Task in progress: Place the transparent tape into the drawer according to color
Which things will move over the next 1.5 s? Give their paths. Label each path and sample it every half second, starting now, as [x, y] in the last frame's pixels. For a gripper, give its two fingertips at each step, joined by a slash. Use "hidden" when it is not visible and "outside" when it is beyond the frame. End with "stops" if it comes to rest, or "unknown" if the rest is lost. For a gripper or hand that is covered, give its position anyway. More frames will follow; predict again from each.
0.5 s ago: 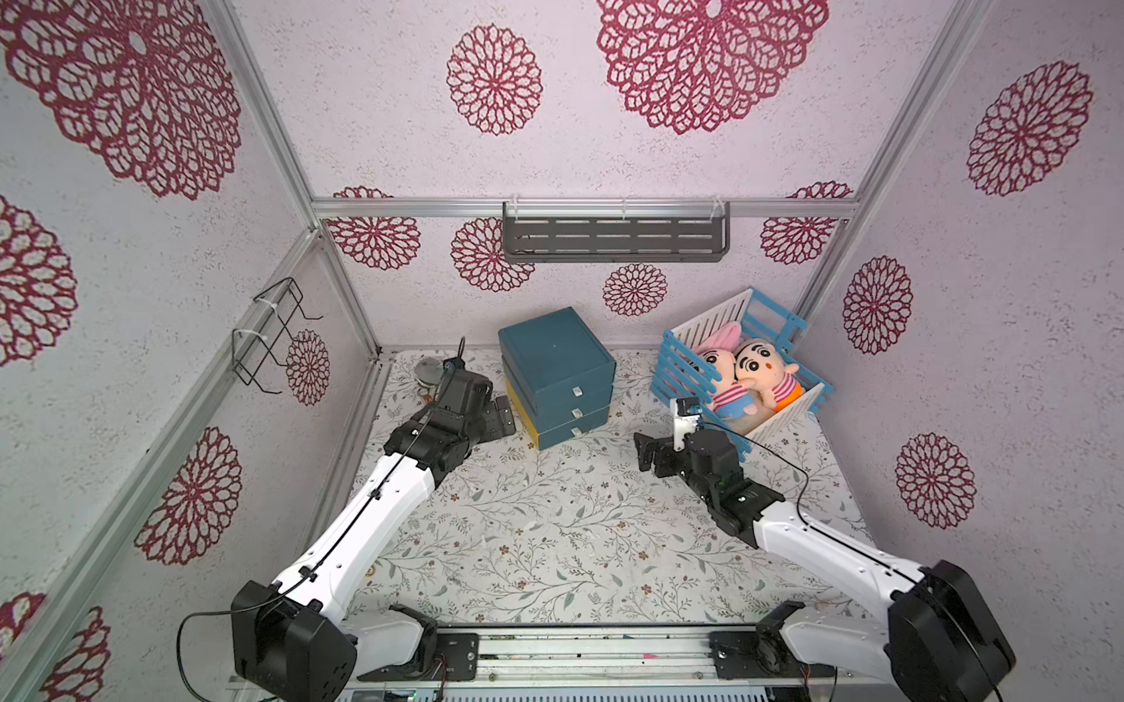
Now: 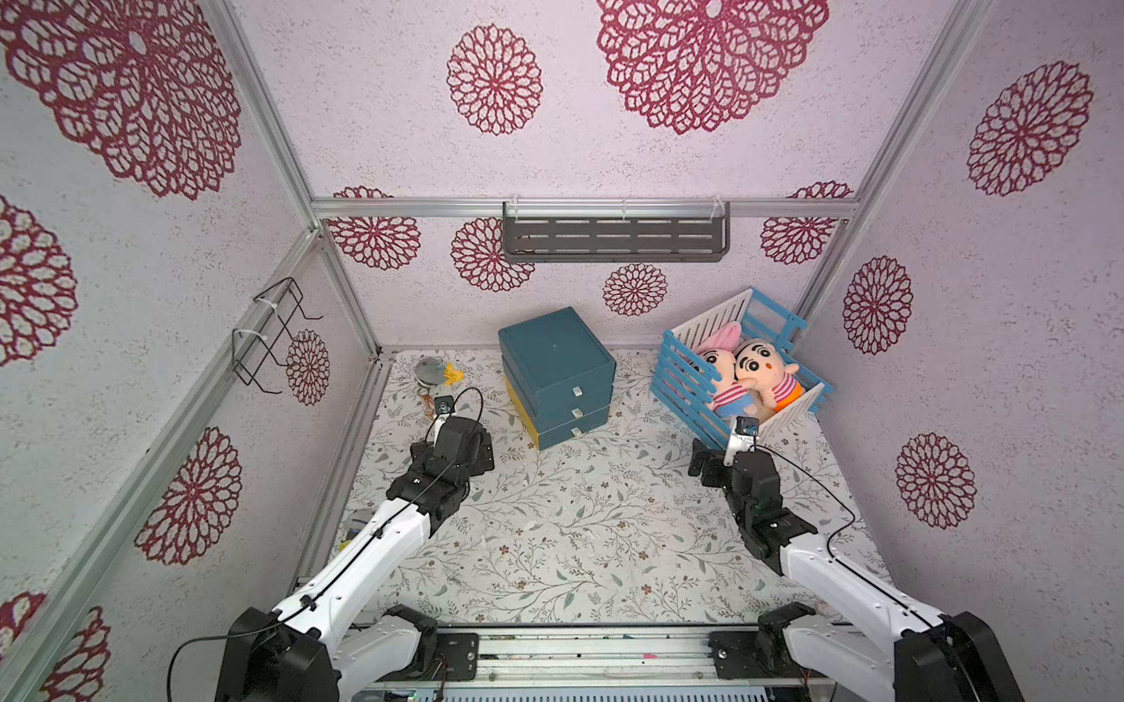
robot's left gripper: [429, 447]/[477, 440] [391, 452]/[439, 441] [390, 444]/[434, 434] [387, 439]/[431, 428]
robot's right gripper: [694, 441]/[740, 446] [722, 441]/[771, 450] [719, 437]/[767, 445] [720, 433]/[768, 440]

